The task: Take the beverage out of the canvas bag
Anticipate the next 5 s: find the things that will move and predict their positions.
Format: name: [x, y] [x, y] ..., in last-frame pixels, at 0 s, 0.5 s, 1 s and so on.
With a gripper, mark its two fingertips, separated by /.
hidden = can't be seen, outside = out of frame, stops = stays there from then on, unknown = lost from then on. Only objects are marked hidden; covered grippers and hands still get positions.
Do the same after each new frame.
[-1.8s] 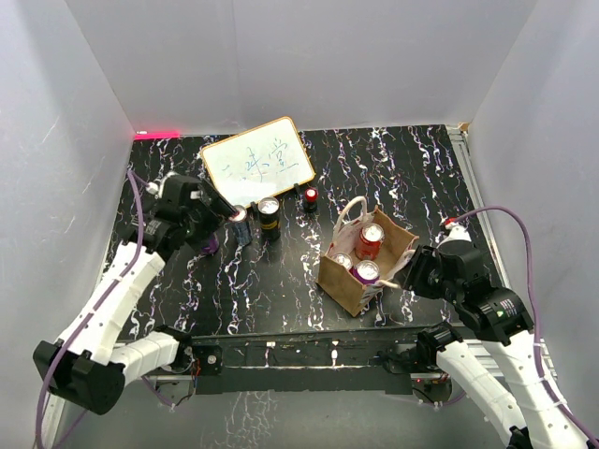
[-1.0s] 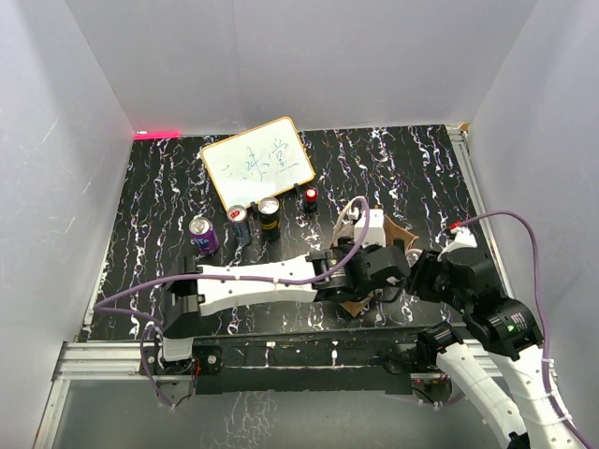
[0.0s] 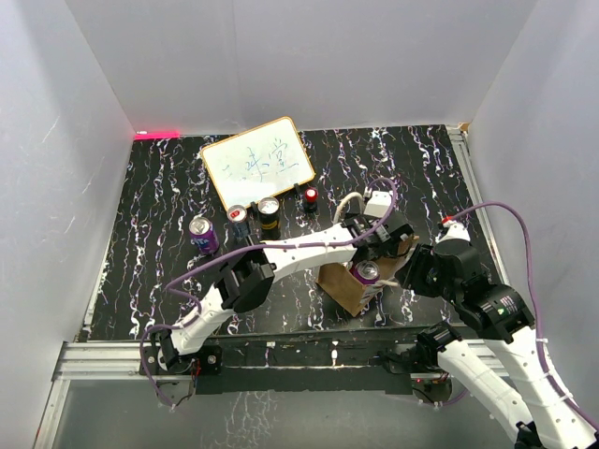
red soda can: hidden hidden hidden [371, 235] [343, 215] hidden hidden hidden hidden hidden hidden
robot's left gripper: [359, 243]/[389, 246] [362, 239]/[383, 241] [364, 243]/[385, 245] [367, 236]/[390, 236] [326, 208]/[348, 208] [230, 256]/[253, 249] [226, 269]/[247, 263] [241, 253]/[262, 252] [238, 259]/[260, 259] [234, 261]/[255, 257] [232, 265]/[263, 251]
robot's right gripper: [398, 273]/[408, 276] [398, 273]/[408, 276] [398, 275]/[408, 277] [396, 278]/[405, 280] [394, 277]/[403, 279] [394, 276]/[403, 279] [399, 278]/[407, 281] [407, 277]/[413, 282] [405, 279]/[411, 283] [404, 280]/[410, 284] [396, 284]/[401, 286]

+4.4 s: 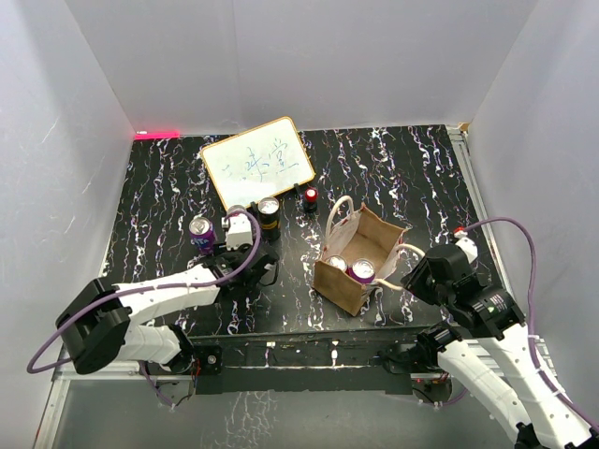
brown canvas bag: [359, 261] [359, 261] [359, 261] [359, 261] [367, 269] [368, 269] [366, 272] [366, 273] [364, 273] [361, 274] [358, 275]
purple soda can: [360, 275] [360, 275] [360, 275] [360, 275] [367, 284] [367, 284] [362, 288] [362, 288] [360, 287] [357, 283] [363, 269]
red soda can: [336, 269] [336, 269] [336, 269] [336, 269] [343, 275] [343, 276] [341, 280] [340, 280] [339, 281] [336, 284] [334, 286]
robot's left gripper: [234, 261]/[255, 257] [229, 266]/[260, 253] [274, 256]/[300, 238] [368, 237]/[399, 243] [367, 251]/[395, 265] [364, 270]/[391, 289] [361, 273]/[385, 296] [362, 277]/[383, 297] [362, 273]/[379, 289] [359, 267]/[377, 282] [356, 258]/[376, 270]
robot's right gripper: [405, 280]/[410, 283] [397, 284]/[403, 286] [390, 283]/[394, 284] [395, 281]/[396, 281] [404, 290]/[405, 290] [404, 290]/[405, 290] [404, 290]/[405, 290] [404, 290]/[405, 290] [403, 288]/[404, 288] stops

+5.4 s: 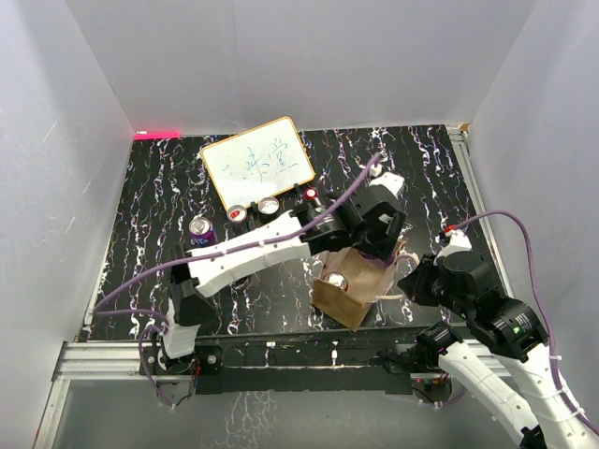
purple soda can: [374, 249] [334, 180] [263, 188] hidden hidden [212, 271] [202, 264] stops
robot's left gripper: [368, 236]/[391, 246] [302, 177]/[324, 168] [235, 189]/[259, 177] [198, 236]/[223, 226] [193, 268]/[216, 259] [197, 270]/[214, 256] [188, 261]/[203, 245] [191, 266]/[206, 251] [185, 266]/[208, 241] [224, 236]/[242, 208] [316, 197]/[343, 178]

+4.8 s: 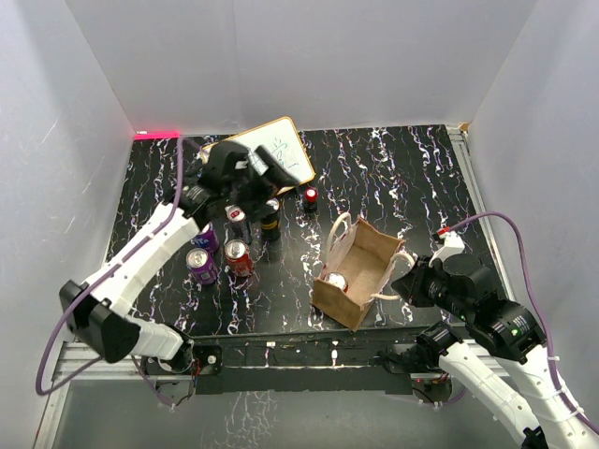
brown canvas bag: [357, 274] [357, 274] [357, 274] [357, 274] [357, 274] [356, 274] [352, 275] [350, 278] [352, 280] [332, 263] [371, 290]
red soda can: [334, 287] [334, 287] [334, 287] [334, 287] [334, 287] [334, 287] hidden hidden [353, 269] [359, 220] [379, 230]
robot's left gripper: [279, 208]/[300, 183] [364, 235]/[395, 234] [351, 241]/[380, 246] [376, 241]/[384, 242] [348, 279]/[360, 281] [328, 274]/[357, 281] [323, 285]/[354, 293] [328, 289]/[351, 296] [344, 267]/[369, 269] [336, 213]/[356, 205] [372, 235]/[389, 226]
robot's right gripper: [394, 283]/[395, 283] [394, 283]/[395, 283] [394, 283]/[395, 283] [394, 283]/[395, 283] [394, 283]/[395, 283] [393, 283]/[395, 283] [393, 284]/[394, 284] [393, 284]/[394, 284] [393, 284]/[394, 284] [392, 283]/[393, 283] [396, 271]/[397, 271]

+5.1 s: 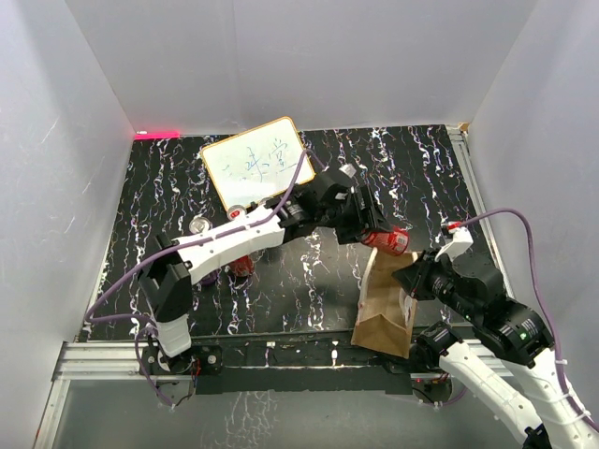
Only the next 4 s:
brown canvas bag: [387, 301] [387, 301] [384, 299] [361, 255] [376, 247] [380, 256] stops
red soda can: [385, 239] [347, 175] [292, 234] [273, 251] [270, 257] [274, 255] stops
robot's left gripper: [375, 236]/[393, 228] [333, 178]/[353, 169] [276, 245]/[298, 238] [265, 248]/[287, 244] [262, 256]/[284, 253] [264, 254]/[289, 251] [269, 243]/[301, 235] [247, 191]/[279, 182] [172, 169]/[200, 162]
robot's right gripper: [394, 272]/[395, 272] [392, 275]/[393, 275] [394, 270]/[395, 270] [374, 220]/[375, 220] [390, 220]/[391, 220] [402, 236]/[414, 241] [400, 235]/[436, 242] [410, 202]/[450, 201] [386, 171]/[425, 177]

